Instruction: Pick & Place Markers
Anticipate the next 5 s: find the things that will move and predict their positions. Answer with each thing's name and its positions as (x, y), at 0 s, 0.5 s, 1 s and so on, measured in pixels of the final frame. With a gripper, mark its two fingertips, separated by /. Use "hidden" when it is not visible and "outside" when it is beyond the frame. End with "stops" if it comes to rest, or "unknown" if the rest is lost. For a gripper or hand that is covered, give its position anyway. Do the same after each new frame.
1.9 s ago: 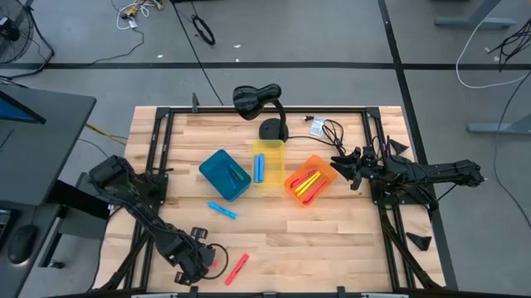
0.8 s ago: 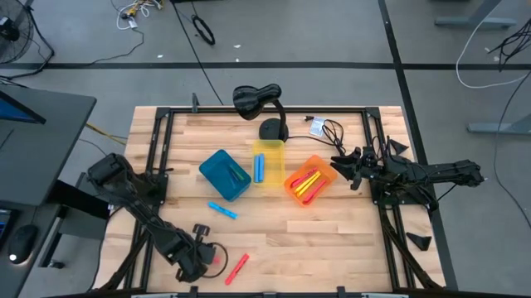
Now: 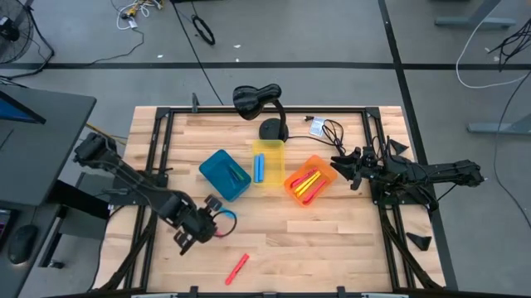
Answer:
pink marker: (208, 228) (214, 209) (220, 189) (223, 180) (223, 180) (224, 182) (224, 183) (224, 183) hidden hidden hidden
robot's left gripper: (211, 225)/(210, 227) (214, 202)/(213, 203) (219, 182)/(217, 183) (220, 174)/(219, 175) (222, 178)/(221, 179) (223, 178)/(220, 181) (225, 177)/(219, 182) (229, 168)/(223, 175) (231, 167)/(228, 177) (226, 184)/(229, 193) (221, 201)/(229, 206)

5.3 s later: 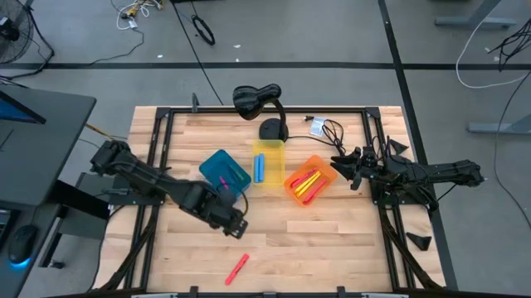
red marker: (236, 269) (236, 269) (236, 269) (236, 269) (236, 269) (237, 265) (241, 254) (245, 243) (253, 219) (261, 186) (266, 165)
robot's left gripper: (225, 222)/(234, 227) (237, 243)/(246, 249) (237, 257)/(246, 262) (238, 259)/(247, 264) (239, 257)/(246, 263) (241, 256)/(244, 258) (245, 241)/(248, 243) (246, 238)/(249, 240) (256, 209)/(260, 210) (260, 176)/(264, 177) (262, 151)/(265, 151)

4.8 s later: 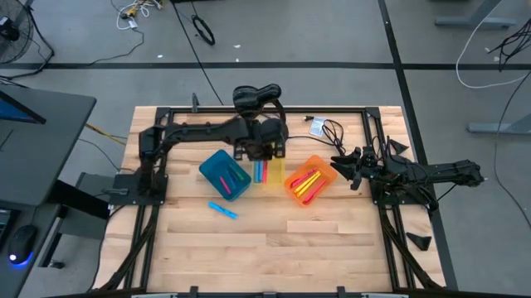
red marker: (265, 166) (267, 165) (268, 163) (273, 164) (277, 165) stops
robot's left gripper: (264, 160)/(267, 159) (265, 149)/(268, 148) (267, 157)/(270, 157) (264, 157)/(272, 157) (264, 158)/(273, 158) (265, 160)/(274, 163) (268, 168)/(272, 175) (260, 172)/(257, 181) (256, 181)/(252, 190) (242, 199)/(236, 208) (233, 205)/(227, 214)

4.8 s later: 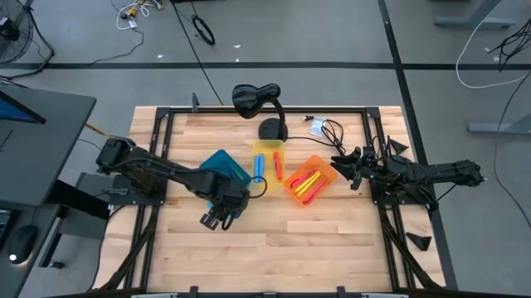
blue marker: (222, 210) hidden hidden hidden hidden hidden (228, 207) (233, 210) (239, 209) (250, 188) (261, 167)
robot's left gripper: (232, 205)/(226, 214) (235, 206)/(229, 215) (233, 210)/(228, 219) (229, 210)/(224, 219) (229, 211)/(225, 218) (227, 213)/(225, 217) (234, 205)/(235, 209) (235, 205)/(238, 207) (239, 203)/(243, 204) (249, 181)/(253, 181) (260, 157)/(264, 157)

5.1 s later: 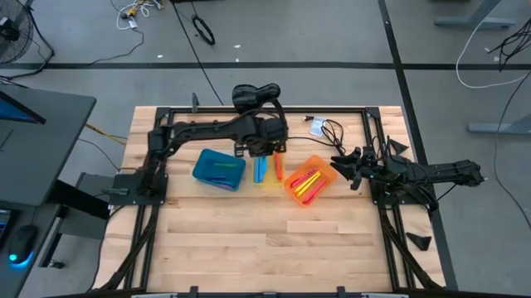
blue marker: (263, 163) (267, 164) (270, 165) (272, 167) stops
robot's left gripper: (262, 154)/(265, 154) (266, 153)/(269, 152) (267, 161)/(270, 161) (266, 161)/(273, 160) (264, 159)/(275, 159) (270, 159)/(278, 167) (236, 173)/(239, 183) (217, 167)/(219, 179) (211, 162)/(213, 174) (207, 163)/(207, 175) (207, 162)/(207, 173)

